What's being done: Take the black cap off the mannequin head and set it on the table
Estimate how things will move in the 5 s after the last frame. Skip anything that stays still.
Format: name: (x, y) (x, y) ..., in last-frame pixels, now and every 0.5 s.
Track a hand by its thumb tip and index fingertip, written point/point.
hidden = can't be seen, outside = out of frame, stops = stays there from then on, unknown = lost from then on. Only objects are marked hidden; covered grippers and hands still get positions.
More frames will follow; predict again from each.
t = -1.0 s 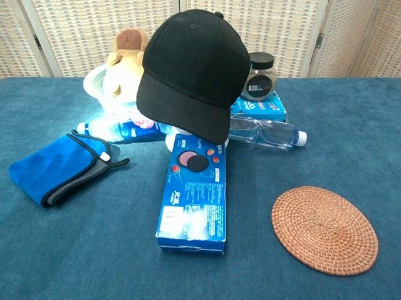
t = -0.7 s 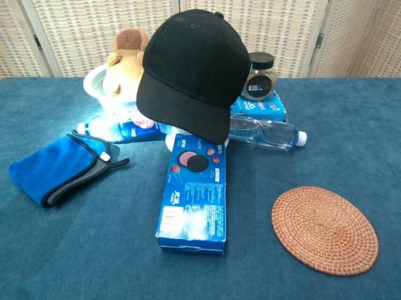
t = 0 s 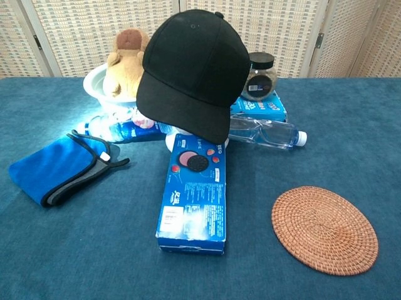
black baseball cap: (193, 74) (193, 74) (193, 74) (193, 74) (184, 71) (183, 71) (187, 73) (188, 69) (189, 56) (192, 47) (192, 34)
five-fingered robot hand: outside (333, 146)/(288, 86) (282, 152)/(231, 85) (244, 154)/(193, 89) (215, 152)/(167, 89) (205, 147)/(155, 82) (199, 148)/(146, 86) (190, 138)/(142, 82) (182, 104)/(161, 82) (183, 79)/(177, 67) (182, 25)/(177, 11)

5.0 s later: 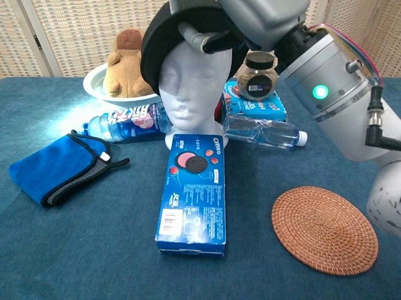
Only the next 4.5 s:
black baseball cap: (193, 34) (180, 26) (184, 5) (222, 0) (316, 0) (345, 37) (338, 82) (327, 99) (336, 111) (339, 121)
five-fingered robot hand: (181, 26)/(177, 12) (190, 0)/(188, 0) outside outside outside outside (378, 51)/(378, 41) (369, 112)/(363, 91) (381, 142)/(359, 69) outside

